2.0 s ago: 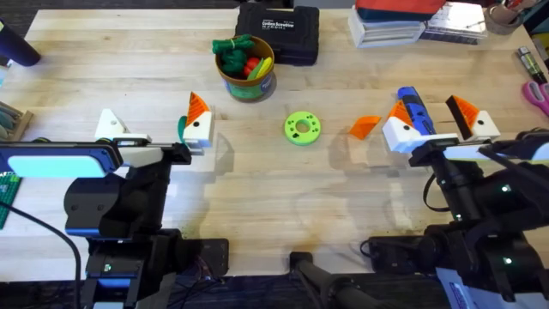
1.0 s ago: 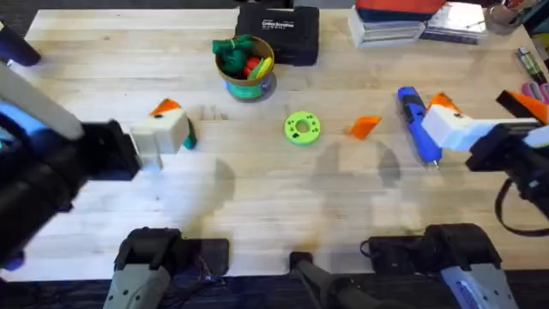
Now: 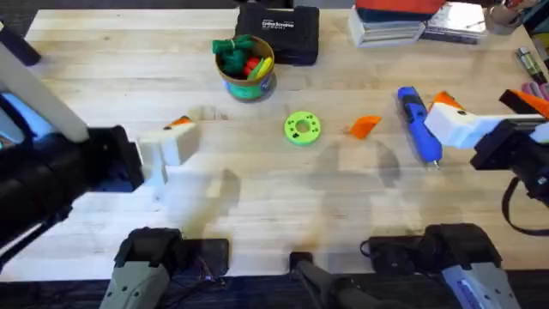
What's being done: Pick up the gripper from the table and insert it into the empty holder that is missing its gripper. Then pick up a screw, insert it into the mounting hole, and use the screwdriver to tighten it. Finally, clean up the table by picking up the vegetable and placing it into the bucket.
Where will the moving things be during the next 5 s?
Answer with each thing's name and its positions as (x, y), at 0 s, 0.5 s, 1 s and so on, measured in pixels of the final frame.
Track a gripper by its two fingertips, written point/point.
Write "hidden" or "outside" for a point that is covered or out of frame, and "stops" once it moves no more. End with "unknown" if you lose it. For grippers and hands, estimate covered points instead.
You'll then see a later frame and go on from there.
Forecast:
left gripper: (79, 137)/(185, 117) (98, 108)/(201, 94) (139, 107)/(226, 106) (172, 106)/(247, 115) (174, 107)/(249, 116) (188, 110)/(260, 129) (219, 121)/(281, 164) (232, 126)/(289, 179) stops
right gripper: (444, 91)/(506, 89) (444, 91)/(506, 89) (444, 91)/(506, 89) (444, 91)/(506, 89) (444, 91)/(506, 89) (440, 92)/(502, 90) (420, 100)/(478, 95) (392, 113)/(439, 99) (367, 130)/(395, 107) (357, 136)/(373, 117) (365, 125)/(372, 119)

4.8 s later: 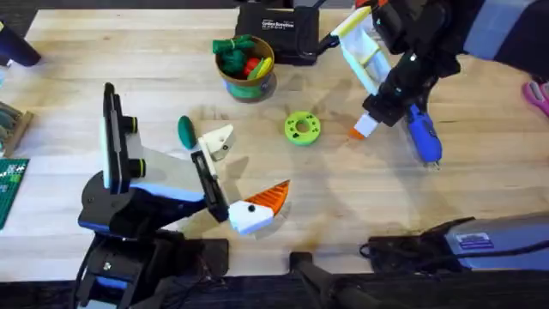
orange gripper finger piece: (363, 128) (372, 114) (335, 124) (298, 133) (272, 141) (252, 146) (246, 143) (237, 145) (232, 140) (229, 136) (227, 134)
left gripper: (232, 125)/(289, 179) (232, 125)/(289, 179) (232, 125)/(289, 179) (232, 125)/(289, 179) (232, 125)/(289, 179) (232, 125)/(289, 179) (231, 125)/(288, 178) (231, 125)/(288, 178) (227, 122)/(286, 172) (223, 120)/(284, 166) (221, 119)/(282, 163)
right gripper: (359, 132)/(368, 124) (372, 115)/(379, 112) (331, 127)/(340, 126) (290, 138)/(301, 140) (265, 145)/(278, 147) (247, 148)/(260, 150) (241, 145)/(253, 148) (233, 146)/(245, 149) (227, 141)/(239, 144) (223, 137)/(236, 141) (221, 136)/(234, 140)

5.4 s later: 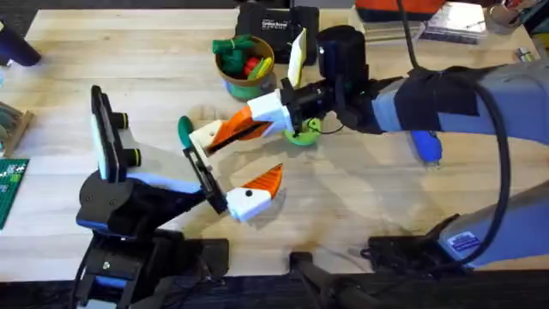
orange gripper finger piece: (227, 134) (227, 133) (229, 135) (231, 137) (239, 142) stops
left gripper: (221, 119)/(282, 163) (220, 119)/(282, 161) (234, 123)/(283, 165) (251, 130)/(285, 170) (265, 138)/(290, 180) stops
right gripper: (221, 136)/(234, 140) (221, 135)/(233, 139) (223, 134)/(235, 139) (225, 132)/(238, 140) (230, 122)/(248, 138) (238, 91)/(264, 111) (265, 96)/(290, 101) (293, 129)/(311, 113) (291, 139)/(303, 126) (291, 137)/(298, 130) (293, 137)/(298, 133)

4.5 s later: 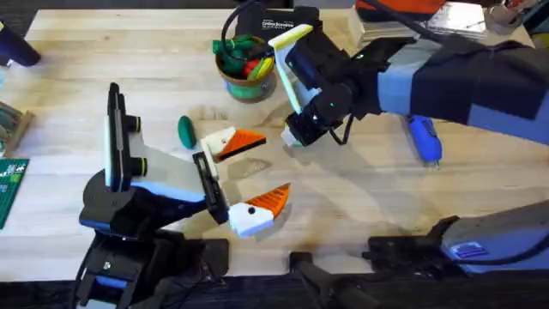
right gripper: (291, 137)/(298, 130) (293, 137)/(298, 133) (288, 115)/(292, 112) (274, 100)/(278, 97) (240, 133)/(245, 130) (230, 136)/(235, 134) (226, 138)/(230, 135) (225, 140)/(229, 137) (223, 142)/(227, 139) (221, 150)/(229, 135) (218, 169)/(237, 124)

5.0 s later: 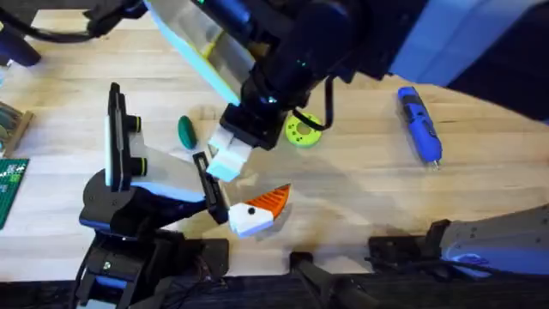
orange gripper finger piece: hidden hidden (243, 149) (250, 162) stops
small black screw: hidden hidden (226, 147) (232, 161) stops
blue electric screwdriver: (419, 125) (419, 125) (419, 125) (419, 125) (419, 125) (419, 125) (419, 125) (419, 125) (419, 126) (435, 107) (447, 76)
left gripper: (266, 139)/(291, 183) (266, 140)/(291, 183) (269, 146)/(287, 176) (276, 158)/(279, 163) stops
right gripper: (218, 169)/(237, 124) (279, 160)/(299, 123) (337, 169)/(355, 129) (352, 165)/(375, 128) (363, 148)/(393, 120) (376, 133)/(411, 114) (388, 118)/(429, 107) (392, 116)/(427, 107) (397, 112)/(423, 106) (417, 89)/(442, 85) (435, 53)/(465, 46)

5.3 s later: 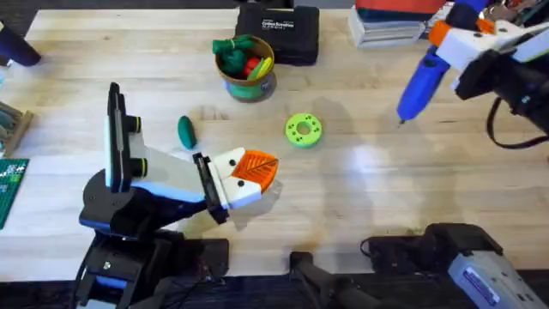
blue electric screwdriver: (440, 58) (338, 49) (277, 65) (224, 79) (207, 87) (202, 90) (202, 96) (201, 97) (203, 96) (212, 90) (220, 85)
right gripper: (434, 31)/(468, 19) (335, 0)/(362, 0) (260, 38)/(285, 14) (196, 74)/(219, 28) (180, 97)/(200, 36) (175, 101)/(195, 38) (175, 105)/(192, 47) (173, 104)/(190, 49) (176, 98)/(193, 47) (185, 85)/(204, 40) (194, 71)/(215, 34)

